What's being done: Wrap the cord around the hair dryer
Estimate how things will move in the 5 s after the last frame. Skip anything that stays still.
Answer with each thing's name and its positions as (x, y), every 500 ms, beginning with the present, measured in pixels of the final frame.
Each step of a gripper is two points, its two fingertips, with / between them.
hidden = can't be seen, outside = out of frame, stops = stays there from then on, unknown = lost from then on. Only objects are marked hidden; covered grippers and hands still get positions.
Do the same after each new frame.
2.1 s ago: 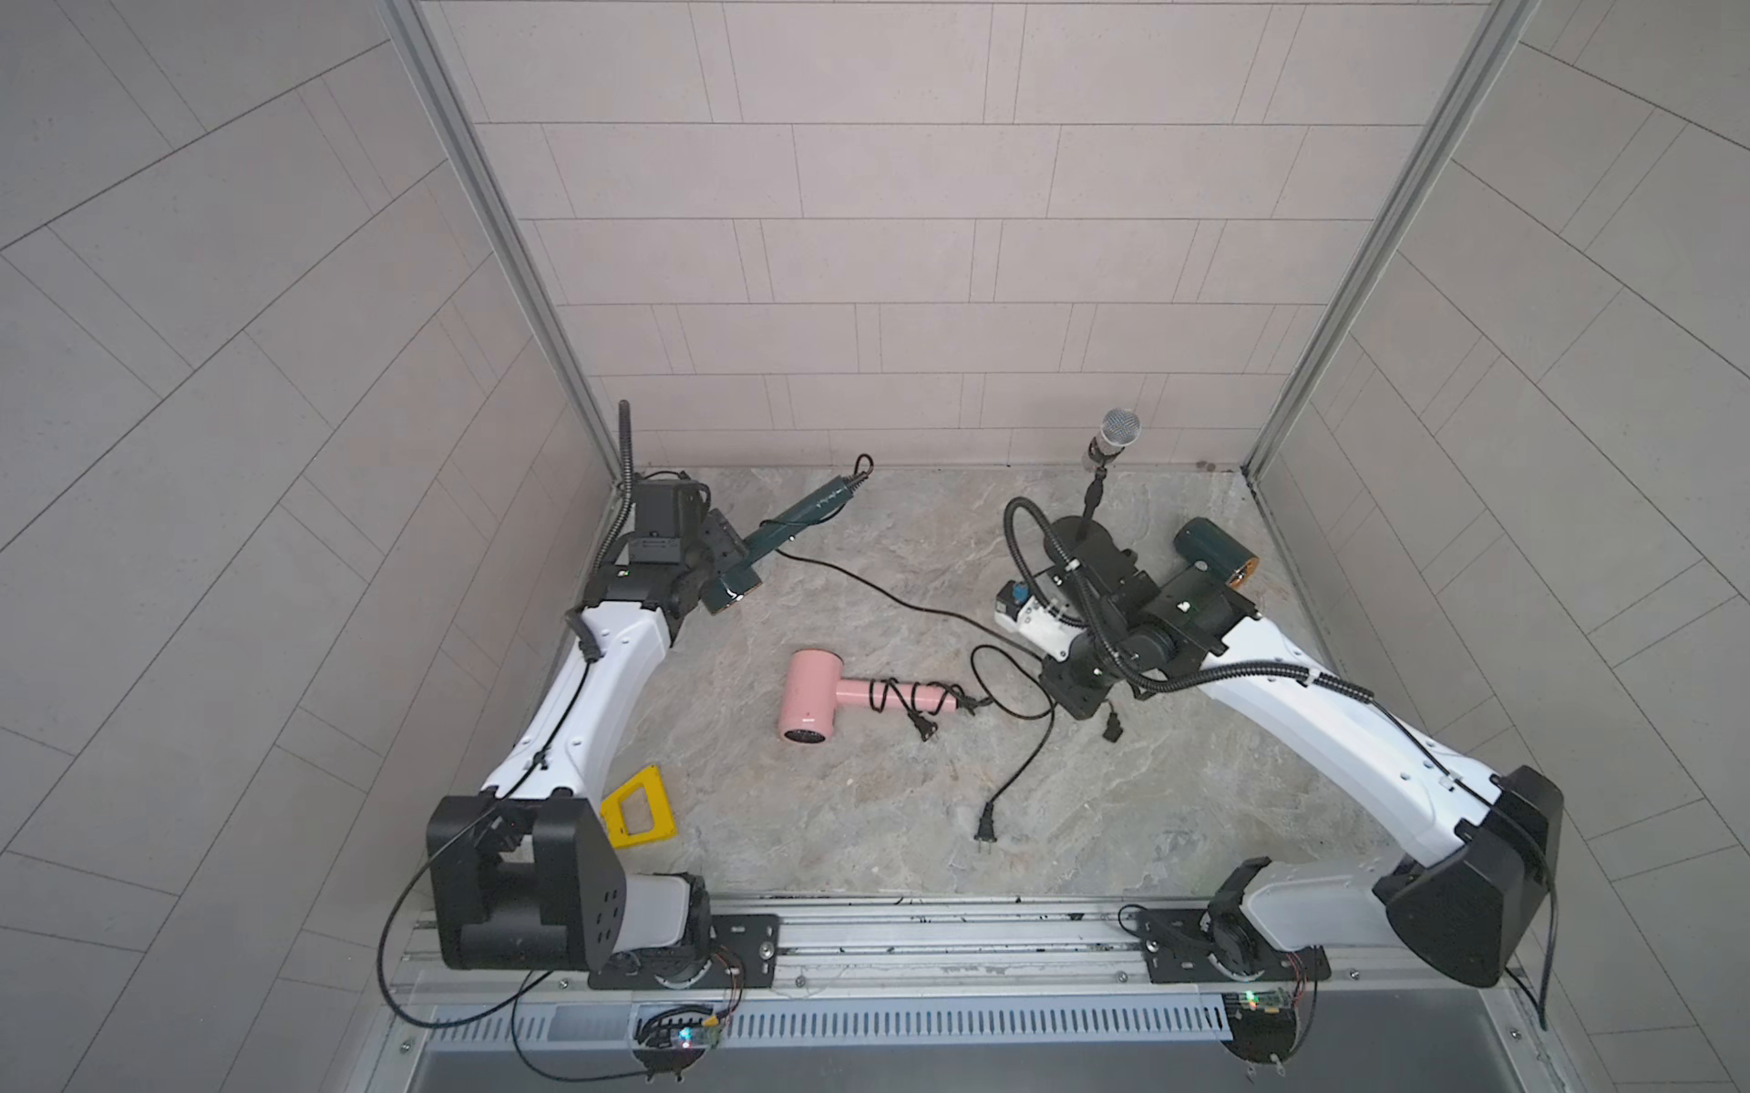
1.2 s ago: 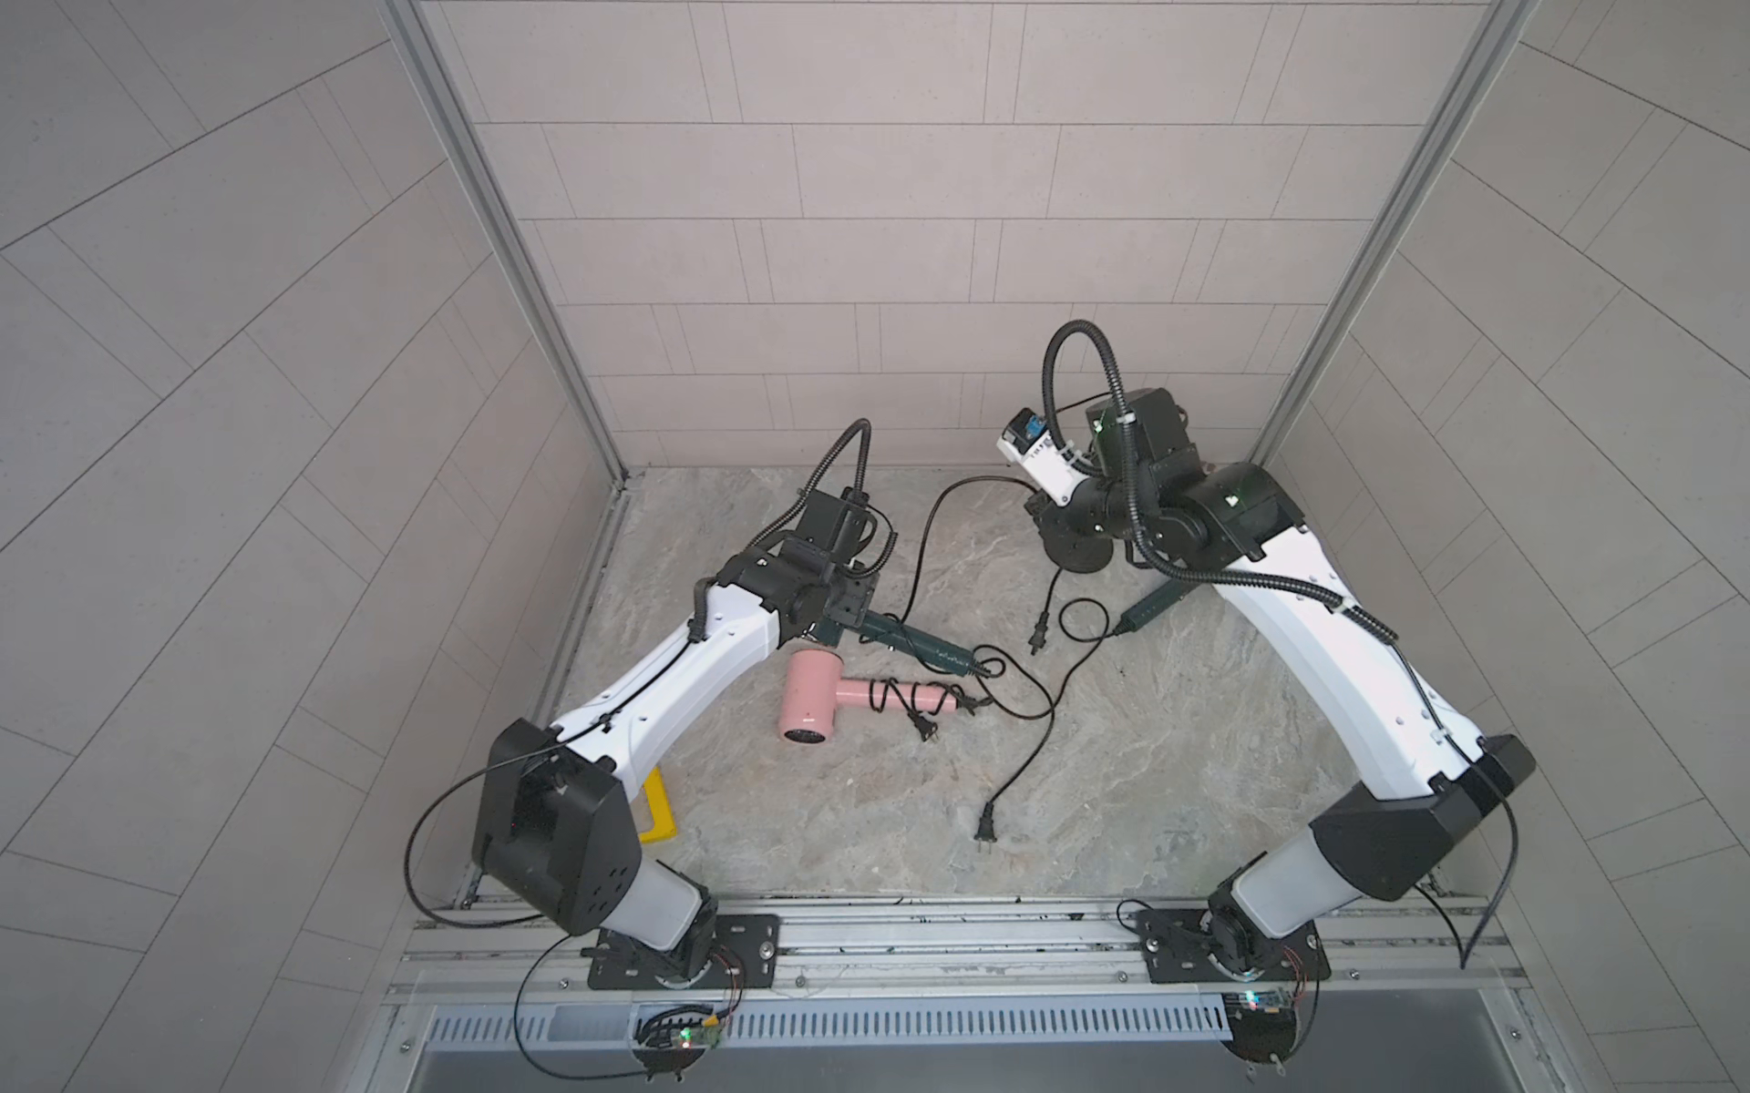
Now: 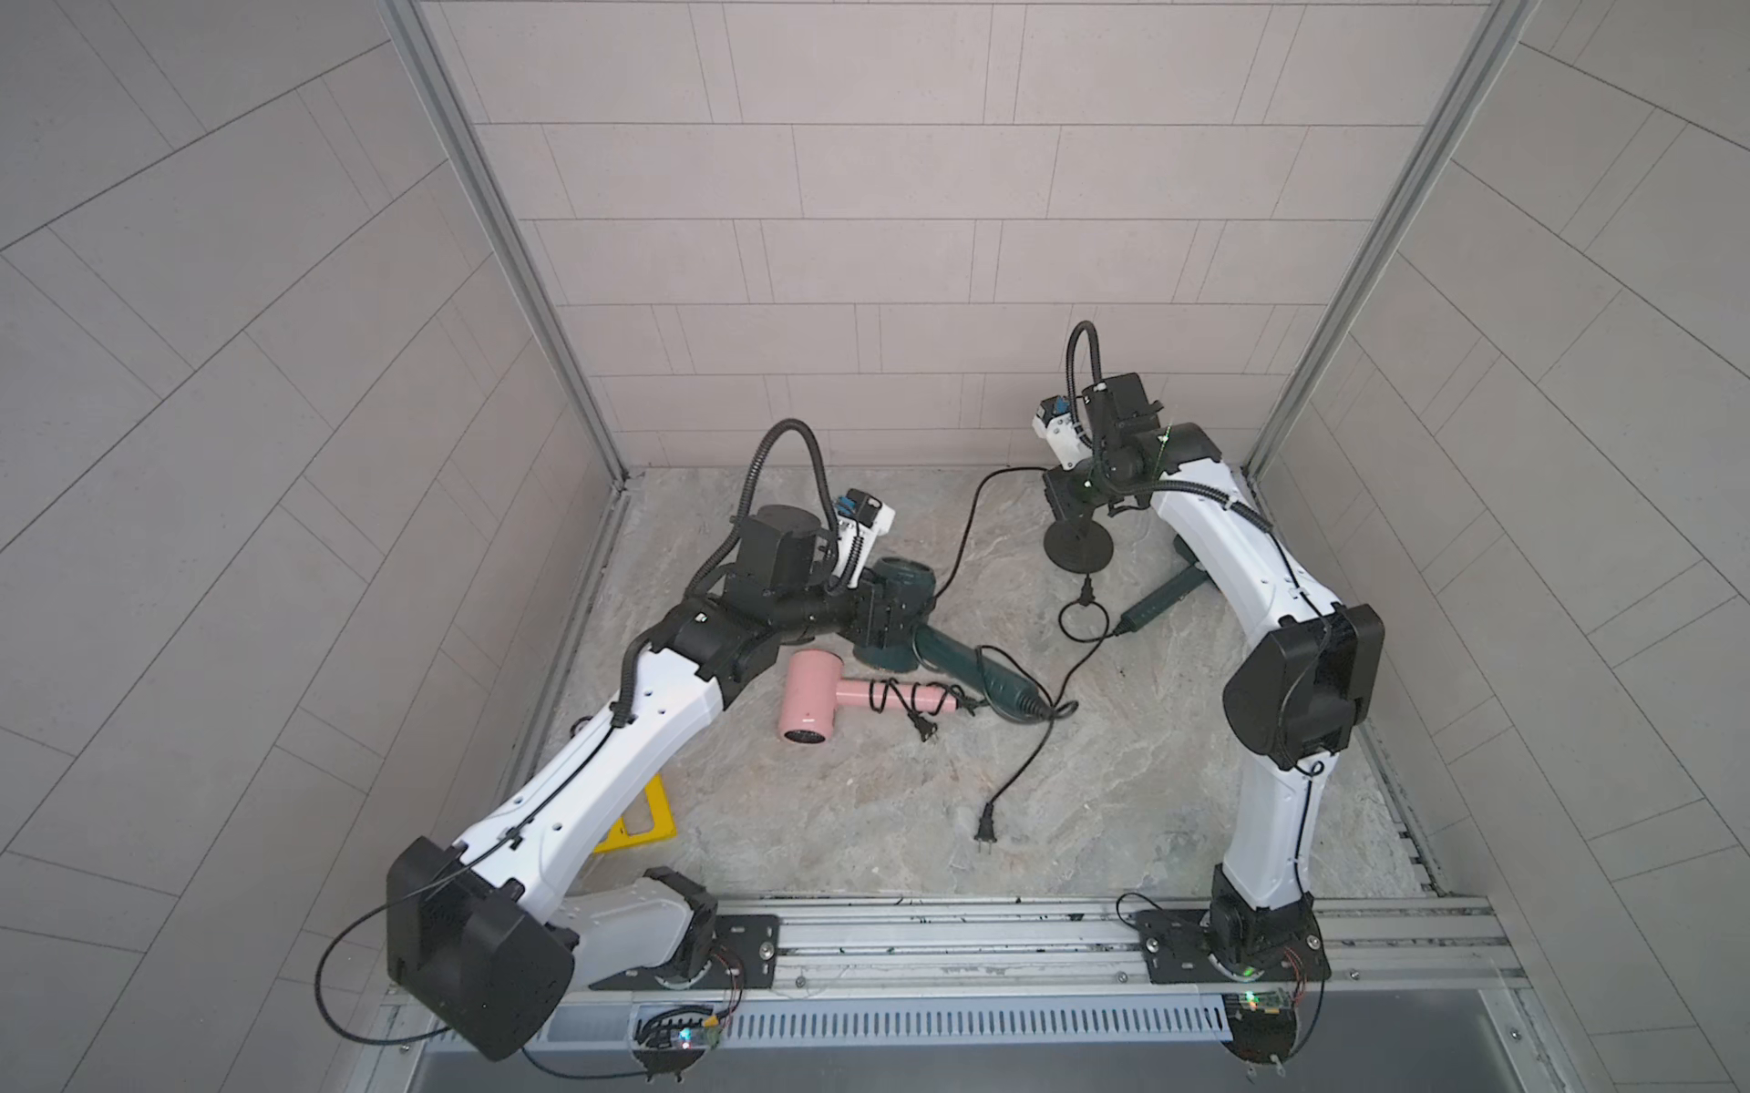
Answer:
dark green hair dryer: (938, 639) (876, 538) (845, 533) (838, 564) (850, 603) (886, 631) (927, 646) (892, 584) (857, 575) (832, 596) (834, 627)
left gripper: (891, 631)/(905, 590) (835, 562)/(833, 527) (798, 577)/(807, 546) (790, 600)/(802, 573) (795, 624)/(812, 598) (832, 638)/(848, 610) (883, 641)/(895, 605) (855, 608)/(852, 572) (817, 611)/(815, 576) (786, 631)/(794, 598) (778, 652)/(795, 621)
right gripper: (1055, 508)/(1066, 514) (1053, 607)/(1064, 612) (1036, 735)/(1047, 732) (1030, 709)/(1041, 707) (1004, 635)/(1015, 636) (986, 589)/(996, 592) (982, 581)/(993, 586) (1006, 619)/(1017, 625) (1011, 646)/(1022, 650) (1007, 664)/(1017, 665) (993, 664)/(1004, 665)

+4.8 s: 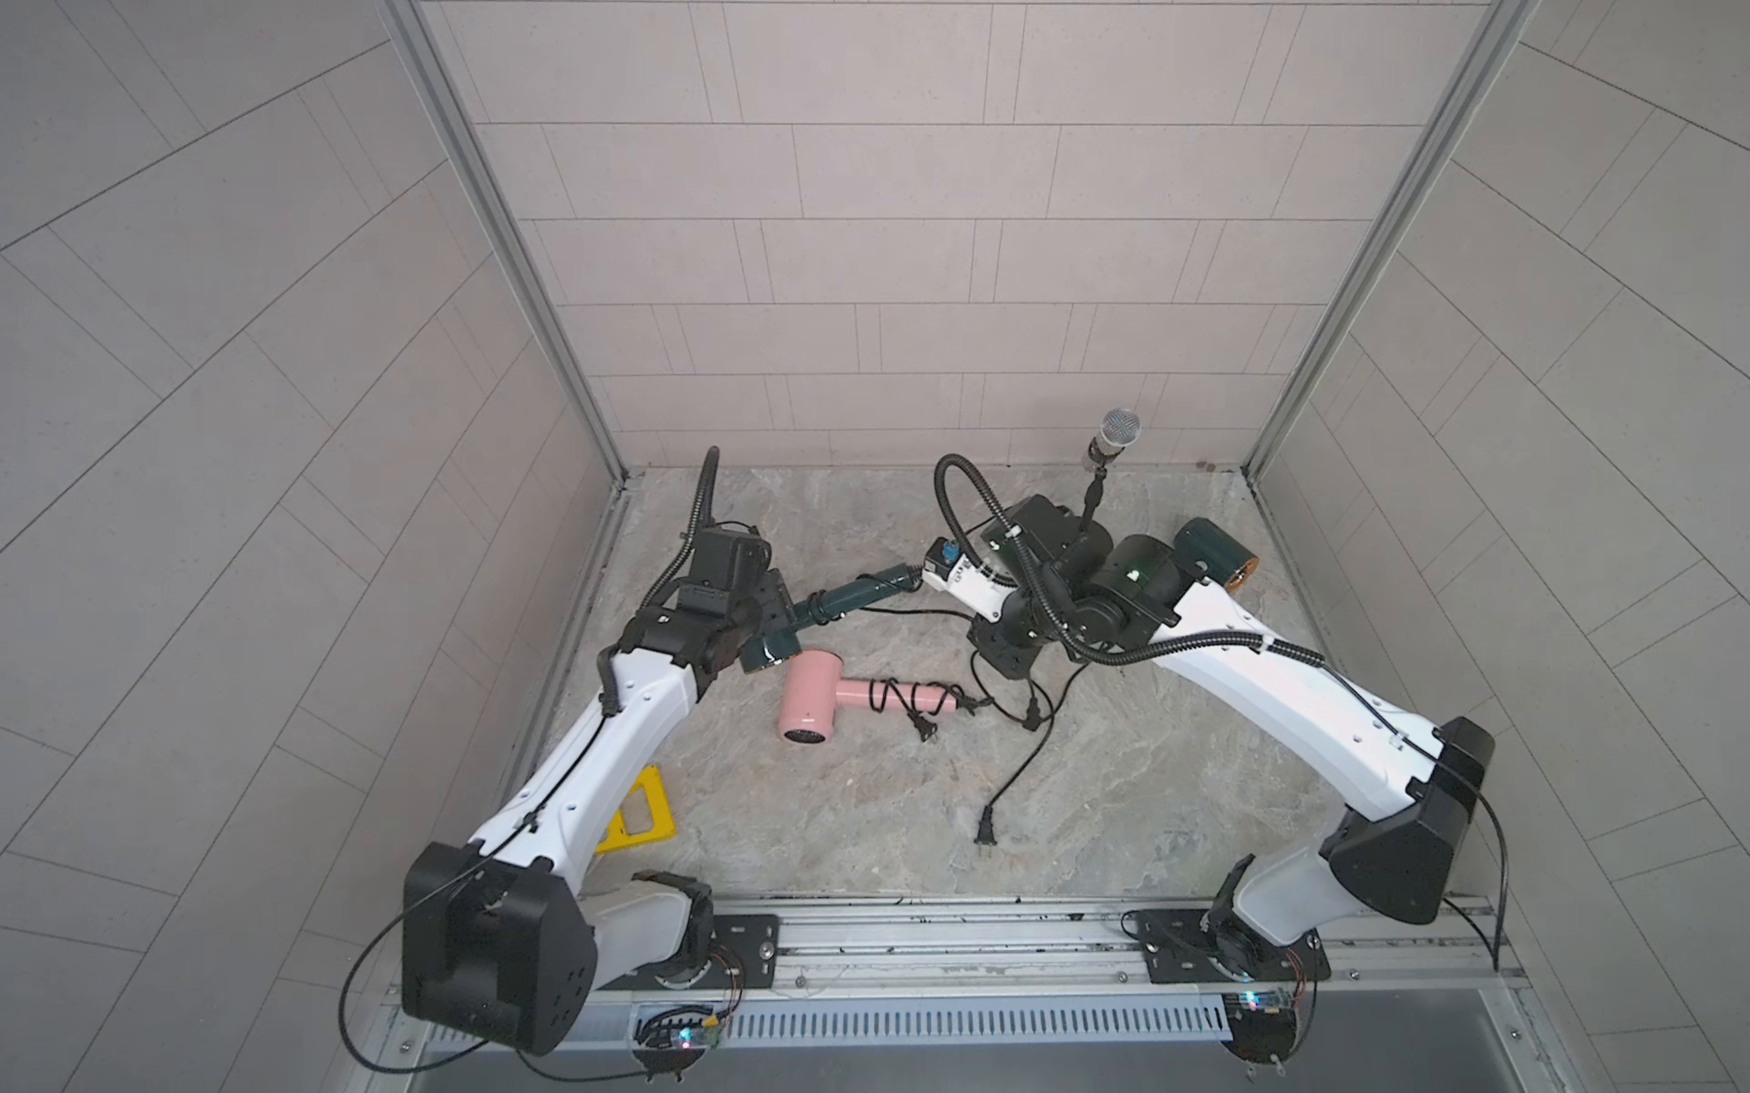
dark green hair dryer: (815, 609) (872, 661) (910, 689) (935, 656) (898, 613) (874, 587) (872, 587) (871, 585) (865, 575) (860, 565) (827, 585)
left gripper: (766, 645)/(779, 612) (804, 667)/(826, 639) (848, 678)/(878, 650) (880, 653)/(894, 618) (851, 628)/(857, 592) (834, 611)/(834, 575) (834, 609)/(834, 574) (832, 609)/(833, 573) (824, 605)/(830, 571) (816, 602)/(827, 569) (779, 626)/(793, 595)
right gripper: (1003, 675)/(1014, 675) (974, 642)/(984, 645) (976, 626)/(987, 629) (965, 620)/(976, 628) (960, 632)/(969, 642) (961, 646)/(970, 657) (966, 656)/(974, 667) (965, 660)/(974, 671) (980, 680)/(990, 690) (995, 701)/(1006, 709) (998, 738)/(1009, 741)

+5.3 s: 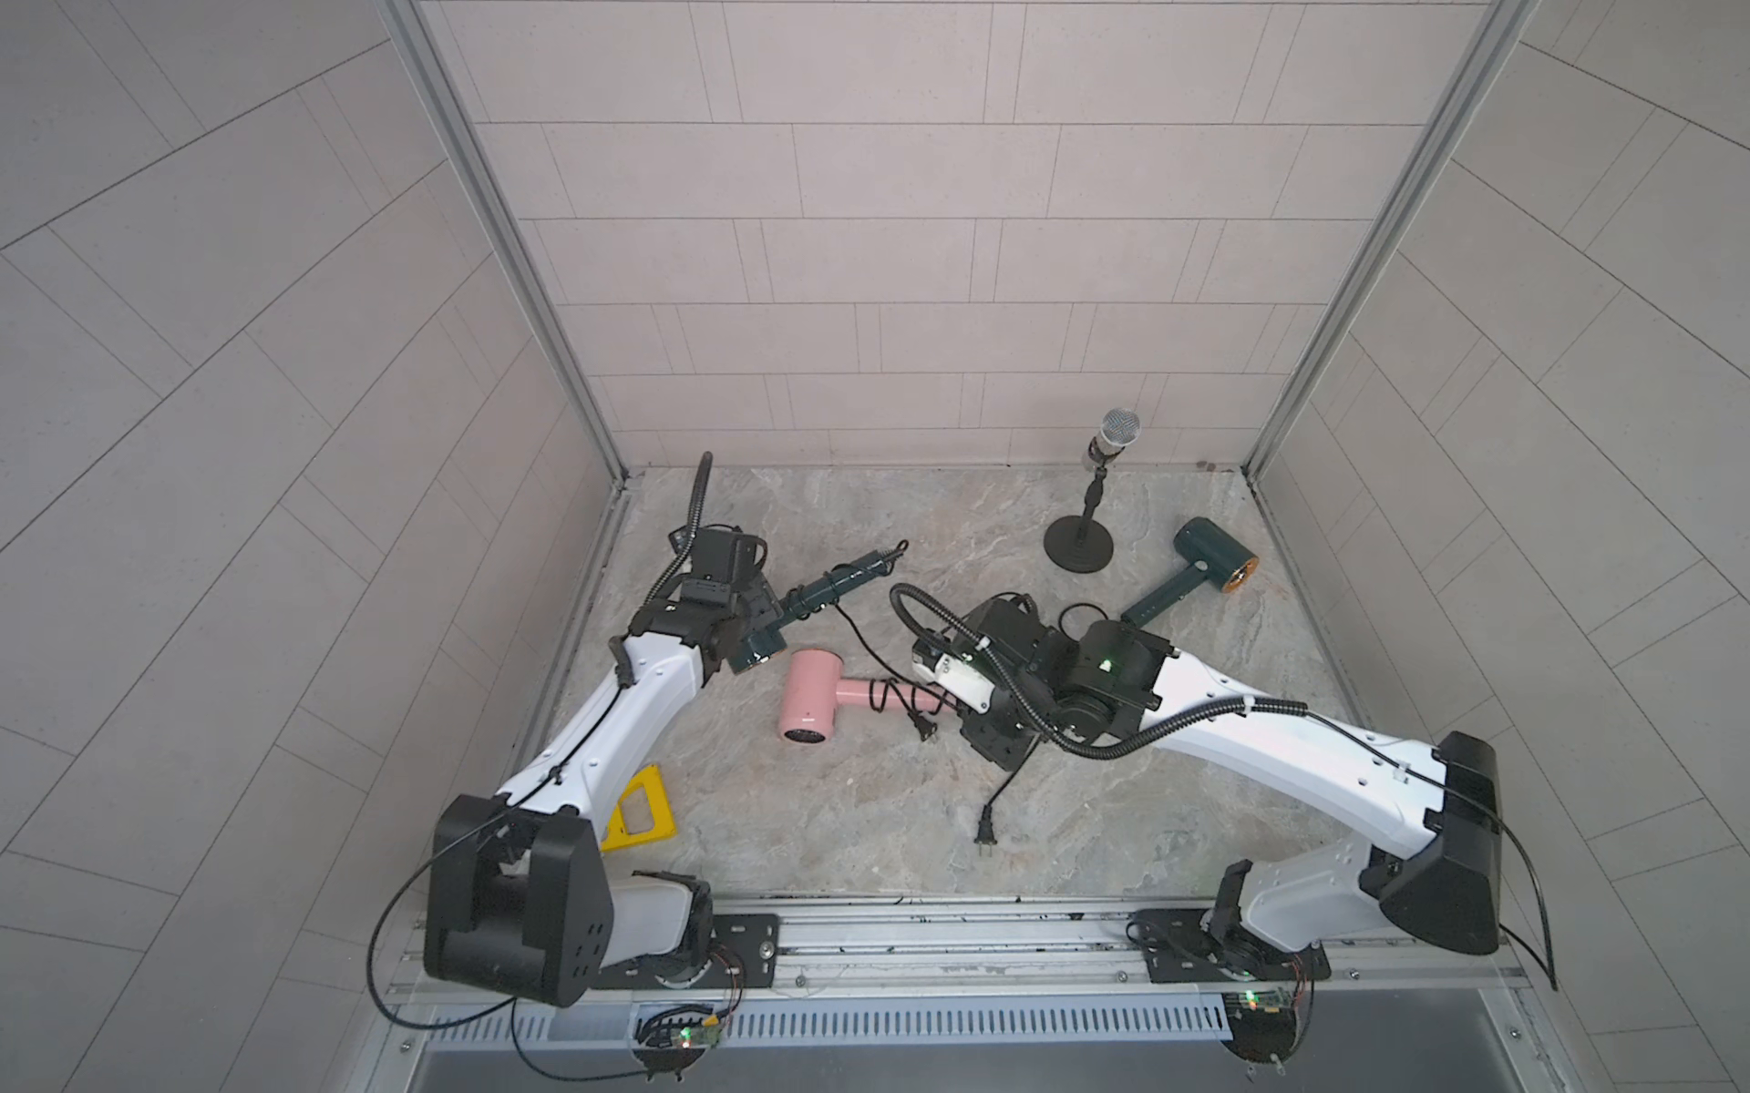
dark green hair dryer: (804, 601) (839, 644) (896, 661) (910, 615) (876, 605) (833, 632) (819, 634) (851, 644) (893, 656) (913, 650) (903, 642)
left gripper: (752, 645)/(768, 615) (793, 657)/(813, 630) (845, 663)/(863, 633) (874, 628)/(875, 590) (837, 643)/(844, 605) (788, 677)/(798, 644) (777, 666)/(790, 635) (809, 668)/(818, 636) (850, 676)/(852, 641) (876, 671)/(867, 637) (866, 674)/(860, 640)
right gripper: (998, 762)/(1009, 762) (963, 681)/(974, 685) (997, 598)/(1008, 607) (993, 614)/(1002, 625) (982, 639)/(991, 650) (950, 700)/(960, 710) (928, 702)/(939, 711) (948, 685)/(957, 695) (977, 667)/(984, 679) (982, 642)/(987, 654) (960, 620)/(967, 631)

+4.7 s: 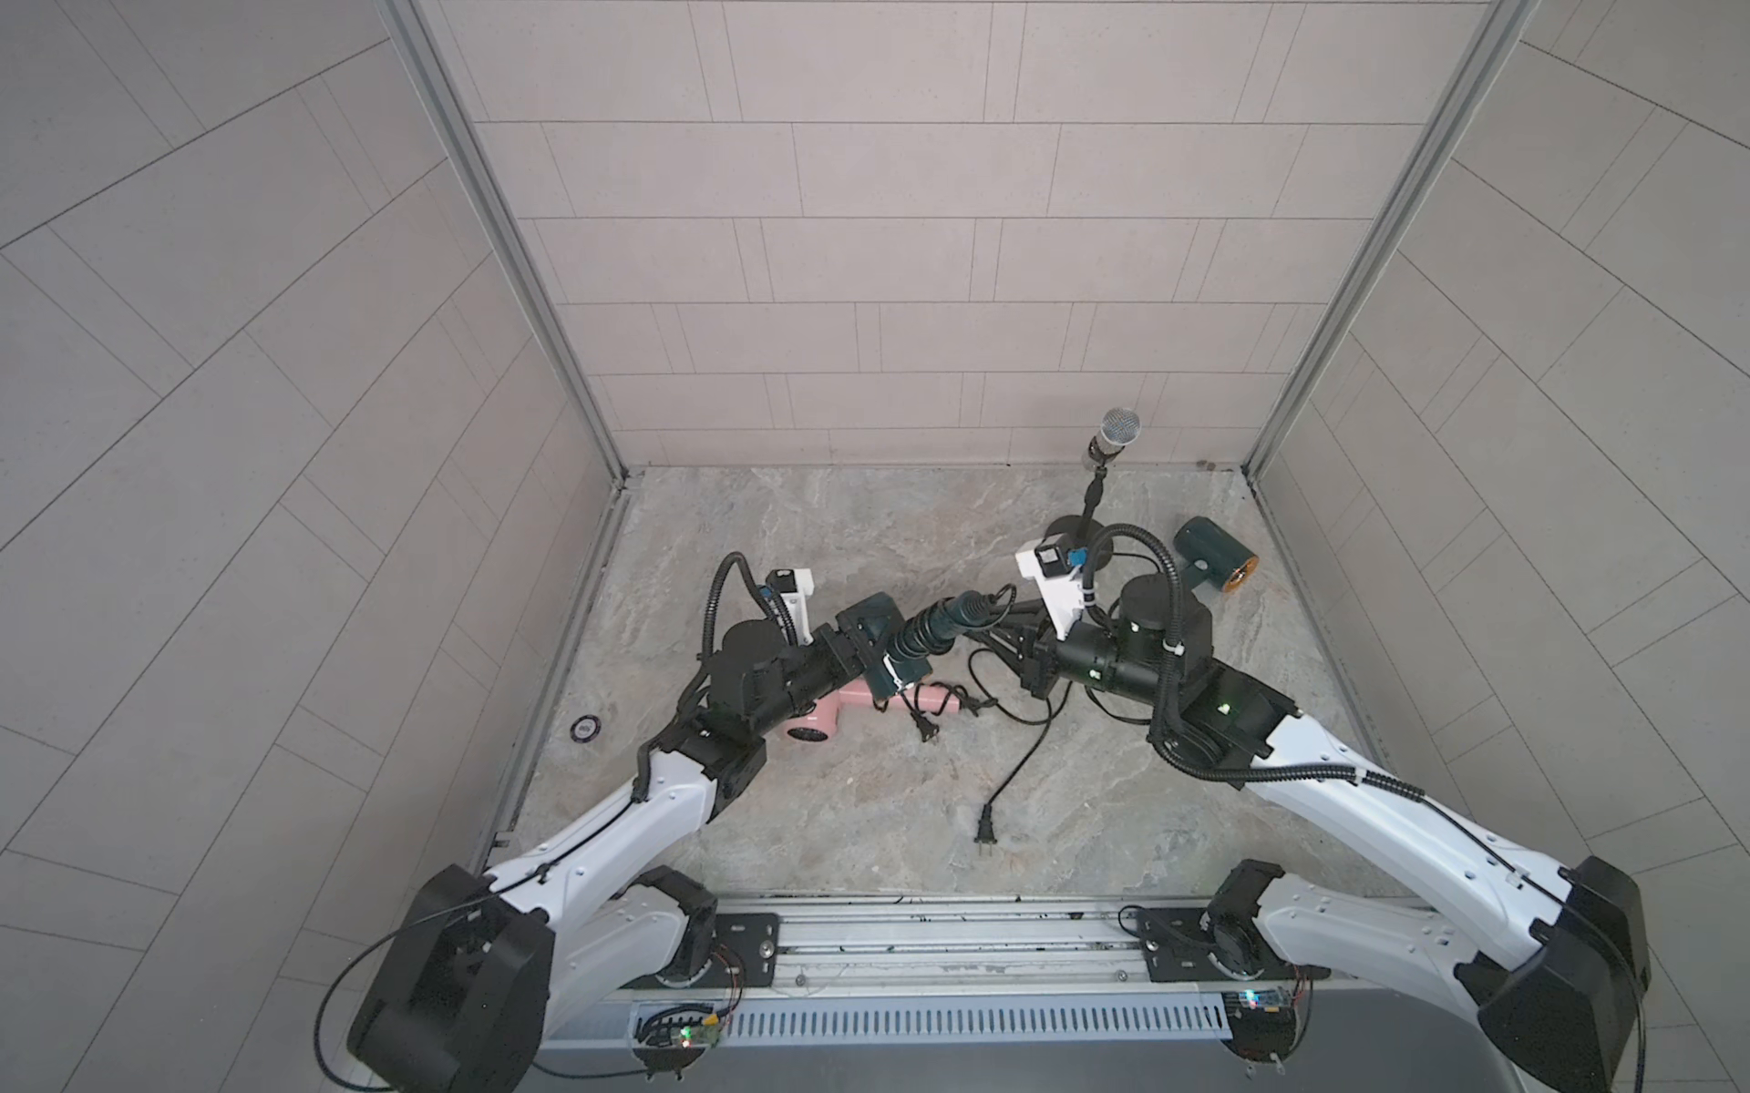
dark green hair dryer: (908, 637) (900, 645) (880, 650) (870, 626) (859, 602) (857, 589) (861, 592) (864, 596) stops
left gripper: (878, 661)/(861, 628) (859, 683)/(859, 648) (839, 686)/(853, 650) (829, 646)/(851, 623) (818, 606)/(849, 596) (815, 582)/(852, 580) (816, 584)/(858, 584) (818, 585)/(864, 587) (820, 576)/(869, 583) (825, 555)/(862, 565) (815, 613)/(845, 608)
right gripper: (968, 628)/(974, 639) (954, 615)/(962, 626) (954, 700)/(965, 710) (935, 671)/(947, 680) (916, 643)/(929, 649) (907, 627)/(921, 633) (913, 630)/(928, 637) (919, 634)/(935, 642) (972, 596)/(991, 616) (1122, 578)/(1156, 601) (1132, 586)/(1170, 613)

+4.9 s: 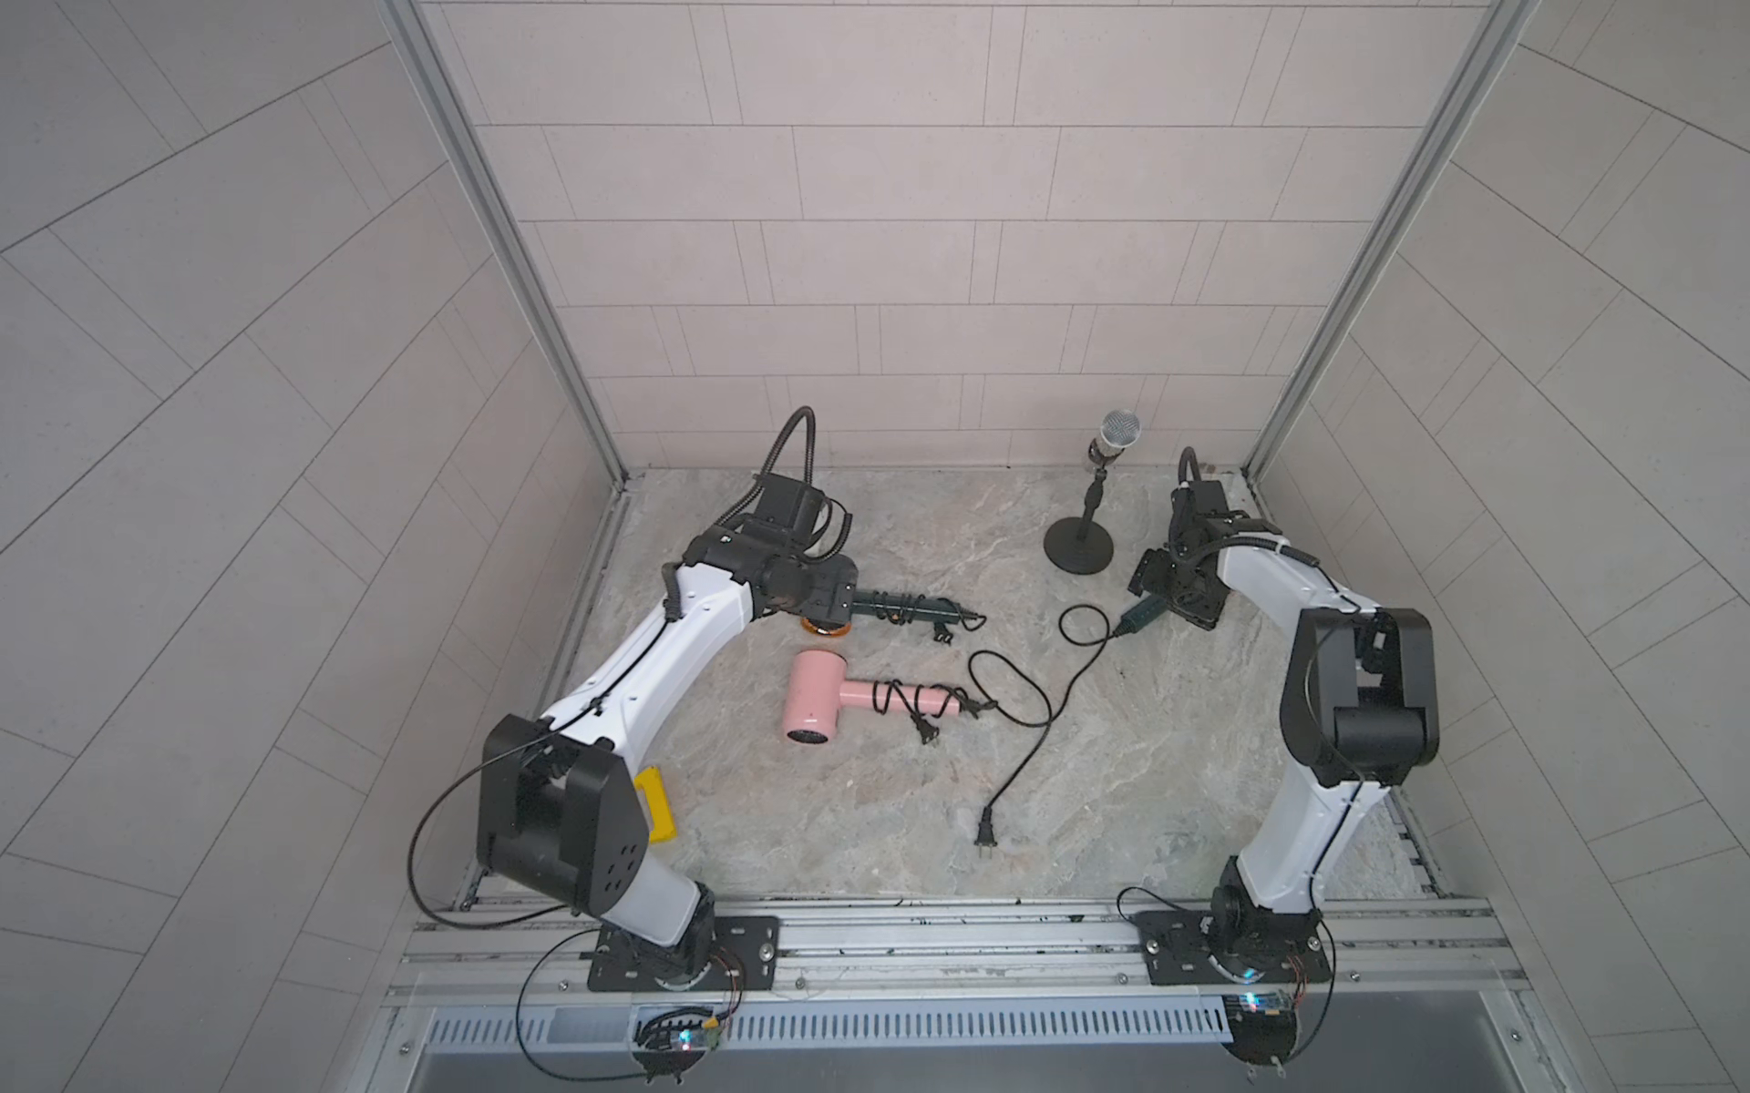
dark green hair dryer: (1195, 566) (1187, 568) (1170, 571) (1175, 585) (1171, 587) (1168, 585) (1168, 593) (1173, 618) (1170, 623) (1172, 625) (1114, 621)
left gripper: (809, 612)/(845, 618) (837, 618)/(845, 568) (837, 618)/(845, 566) (834, 620)/(843, 566) (838, 620)/(847, 568) (839, 620)/(848, 568) (839, 620)/(848, 568) (853, 623)/(864, 574) (856, 628)/(867, 579) (852, 634)/(865, 585) (865, 661)/(889, 619)
right gripper: (1135, 585)/(1173, 612) (1121, 593)/(1159, 618) (1148, 626)/(1184, 639) (1180, 639)/(1218, 658) (1156, 644)/(1194, 659) (1148, 645)/(1185, 656) (1155, 649)/(1191, 660) (1165, 672)/(1198, 683) (1154, 678)/(1195, 691) (1156, 670)/(1193, 682) (1112, 663)/(1145, 661)

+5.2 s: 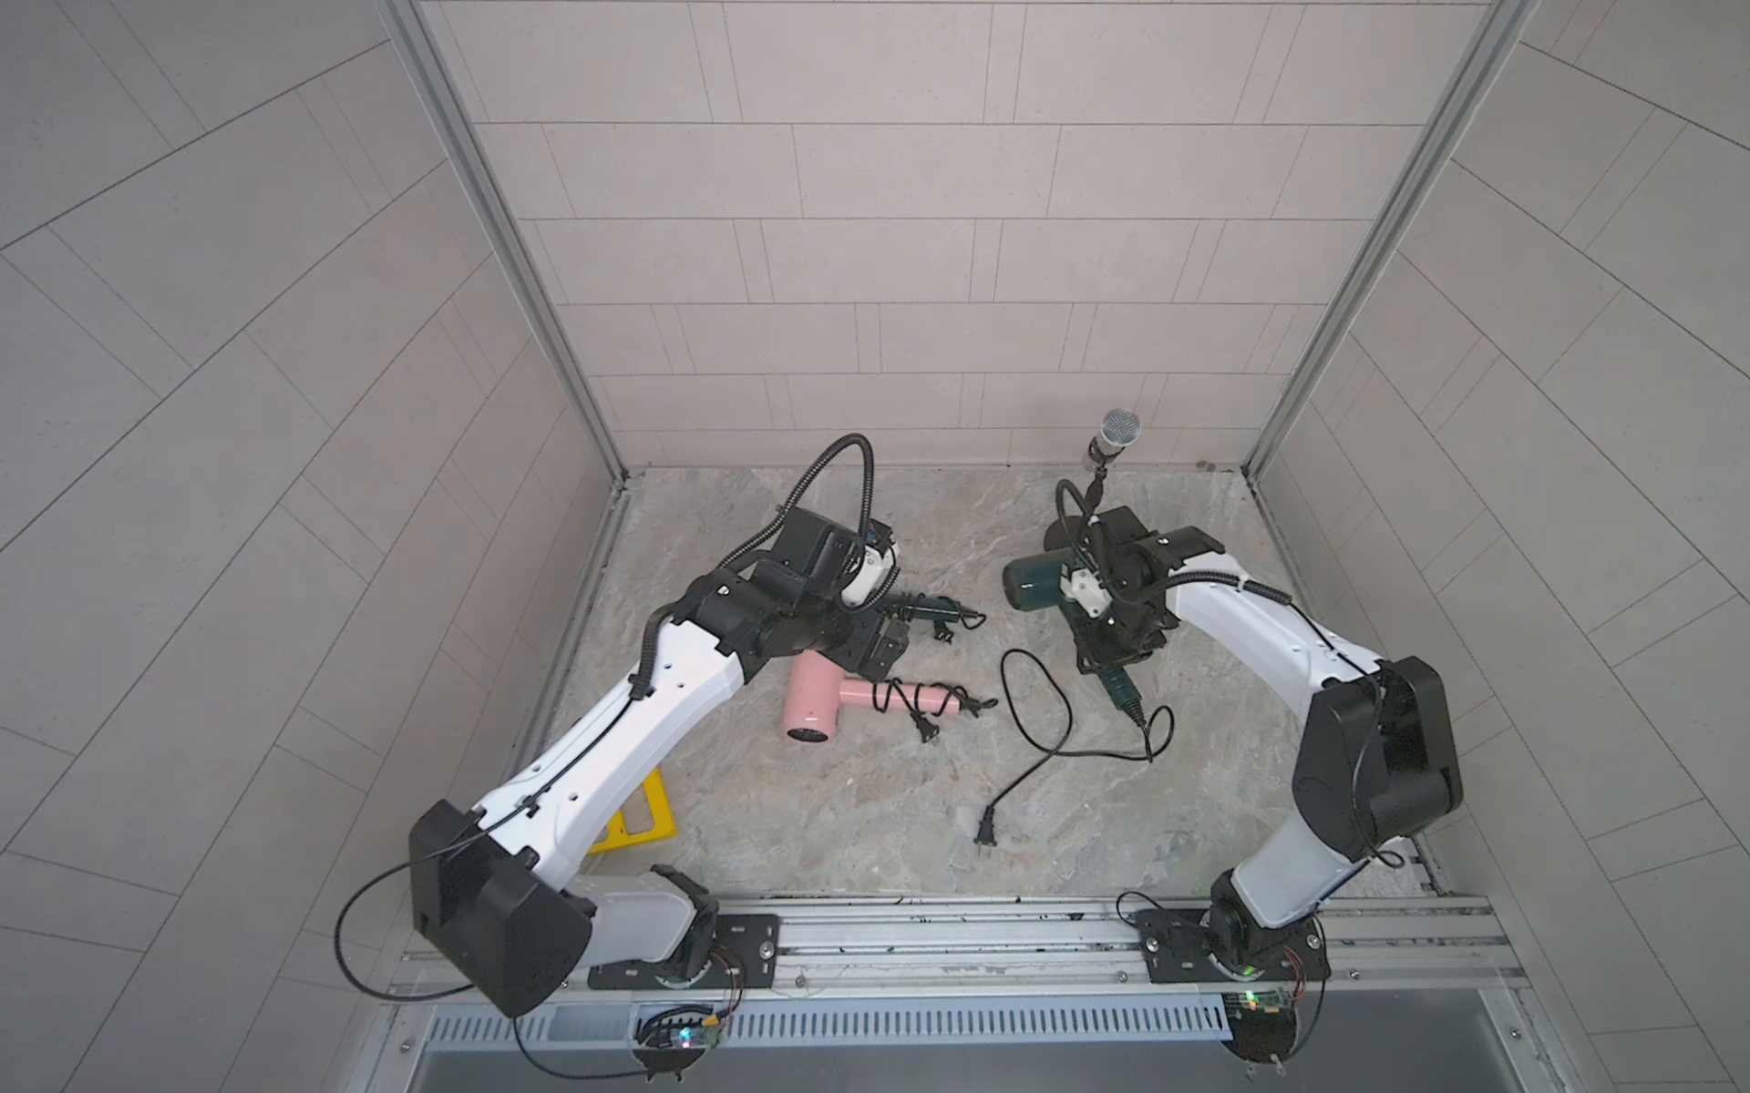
dark green hair dryer: (1075, 618) (998, 634) (986, 639) (980, 637) (970, 630) (944, 615) (892, 573) (888, 543) (886, 523) (888, 529) (891, 538)
left gripper: (875, 678)/(905, 639) (891, 678)/(924, 637) (918, 670)/(948, 632) (924, 672)/(951, 631) (921, 669)/(943, 629) (897, 650)/(916, 611) (848, 602)/(862, 561) (850, 581)/(858, 540) stops
right gripper: (1083, 661)/(1113, 650) (1028, 678)/(1055, 664) (1016, 687)/(1041, 671) (1007, 691)/(1032, 675) (999, 685)/(1026, 675) (1007, 662)/(1036, 669) (1041, 633)/(1067, 667) (1035, 678)/(1056, 713) (1026, 703)/(1042, 736) (1034, 699)/(1048, 723) (1050, 694)/(1064, 710)

